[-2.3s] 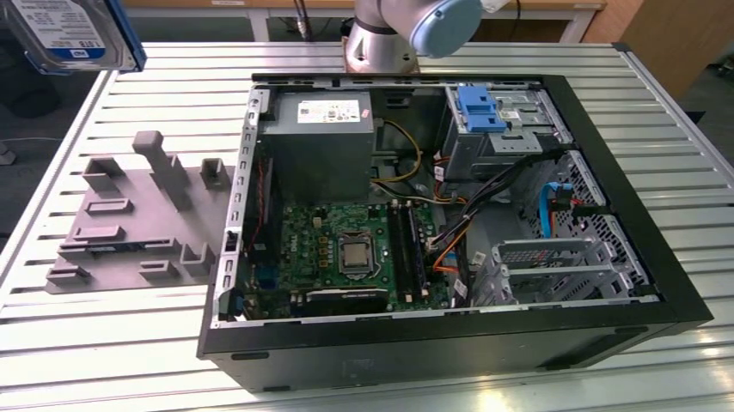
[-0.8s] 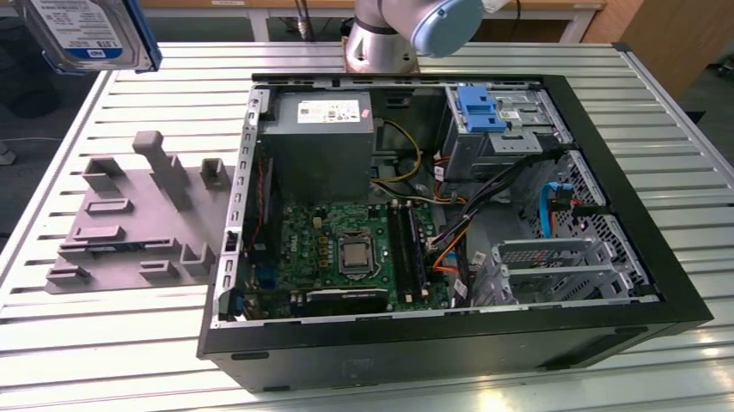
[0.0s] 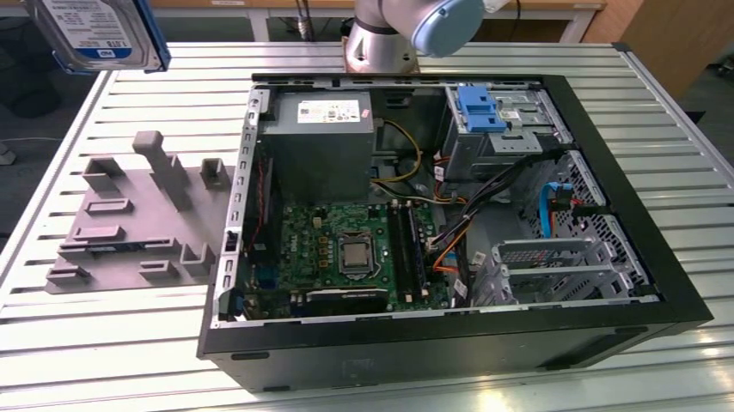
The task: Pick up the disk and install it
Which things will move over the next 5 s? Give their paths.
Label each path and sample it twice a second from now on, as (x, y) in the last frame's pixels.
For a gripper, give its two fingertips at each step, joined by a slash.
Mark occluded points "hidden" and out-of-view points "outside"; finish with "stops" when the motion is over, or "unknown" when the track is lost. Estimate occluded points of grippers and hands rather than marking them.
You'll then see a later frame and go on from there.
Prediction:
hard disk in blue caddy: (93, 9) (99, 9) (109, 9) (125, 9) (141, 8) (157, 8) (175, 8) (194, 8) (206, 8) (212, 8) (213, 9)

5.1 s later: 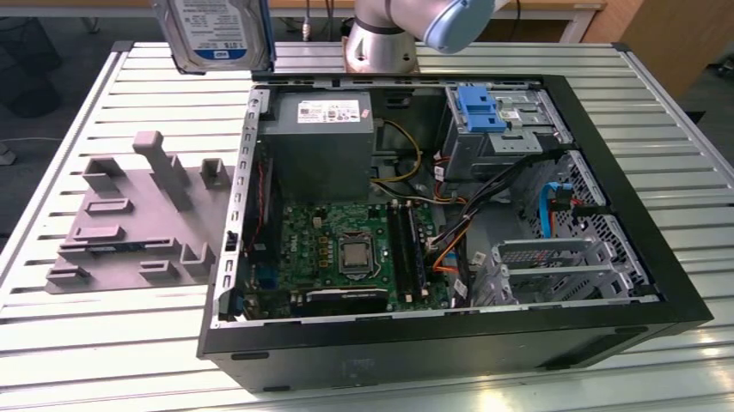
hard disk in blue caddy: (213, 9) (220, 11) (226, 12) (232, 13) (239, 15) (248, 15) (257, 15) (265, 15) (268, 15) (272, 15) (276, 15)

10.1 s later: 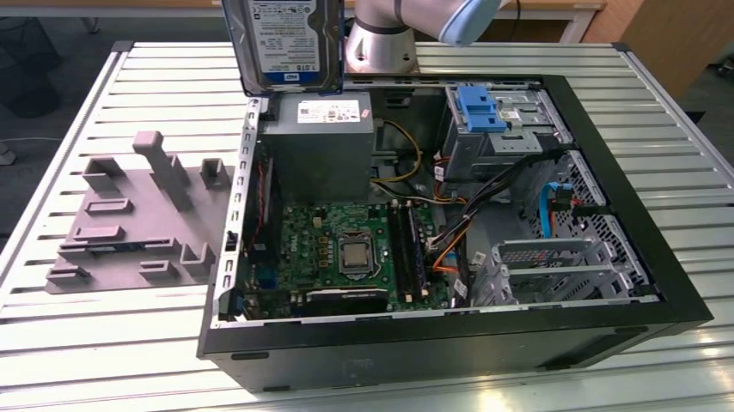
hard disk in blue caddy: (283, 23) (283, 23) (289, 23) (305, 23) (320, 23) (336, 23) (342, 25) (342, 28) (342, 31) (343, 34) (344, 38)

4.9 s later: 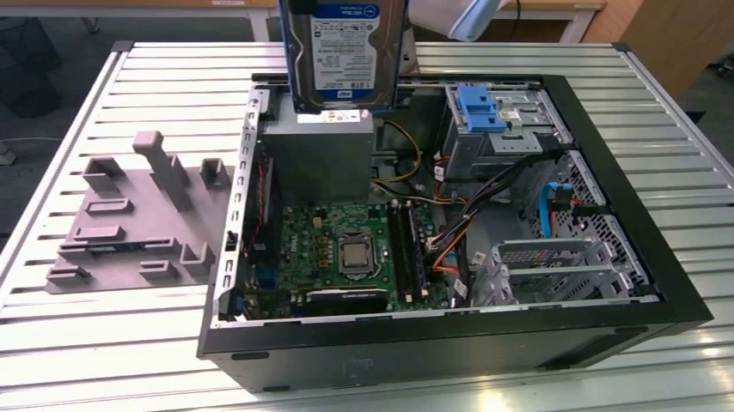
hard disk in blue caddy: (343, 37) (350, 42) (358, 46) (369, 50) (393, 50) (402, 50) (405, 50) (405, 50) (405, 50) (406, 52) (408, 56)
black robot gripper: (303, 13)/(305, 1) (309, 18)/(311, 6) (316, 24)/(317, 10) (327, 29)/(328, 14) (356, 29)/(356, 14) (365, 29)/(365, 14) (368, 29)/(368, 14) (368, 29)/(368, 14) (368, 29)/(368, 14) (369, 31)/(369, 16) (370, 37)/(370, 21)

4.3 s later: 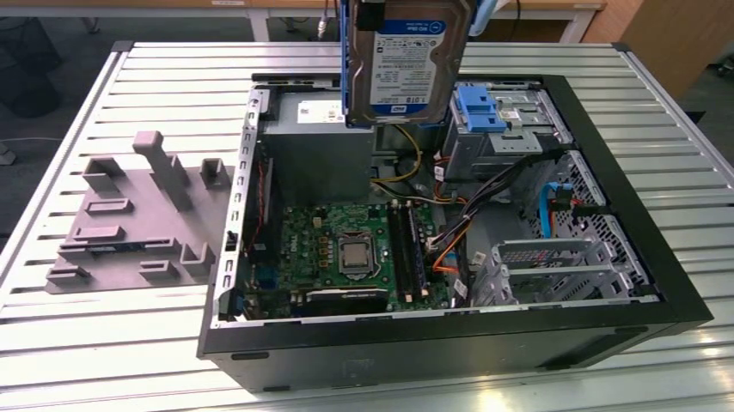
hard disk in blue caddy: (405, 50) (407, 54) (410, 62) (413, 70) (414, 73) (416, 77) (416, 79) (416, 79) (417, 82) (420, 93) (423, 104)
black robot gripper: (368, 29)/(368, 14) (370, 34)/(370, 19) (371, 43)/(371, 27) (373, 53)/(373, 35) (373, 56)/(373, 39) (374, 61)/(374, 43) (374, 63)/(374, 45) (374, 63)/(374, 45) (375, 66)/(375, 48) (377, 78)/(377, 59) (378, 89)/(378, 70)

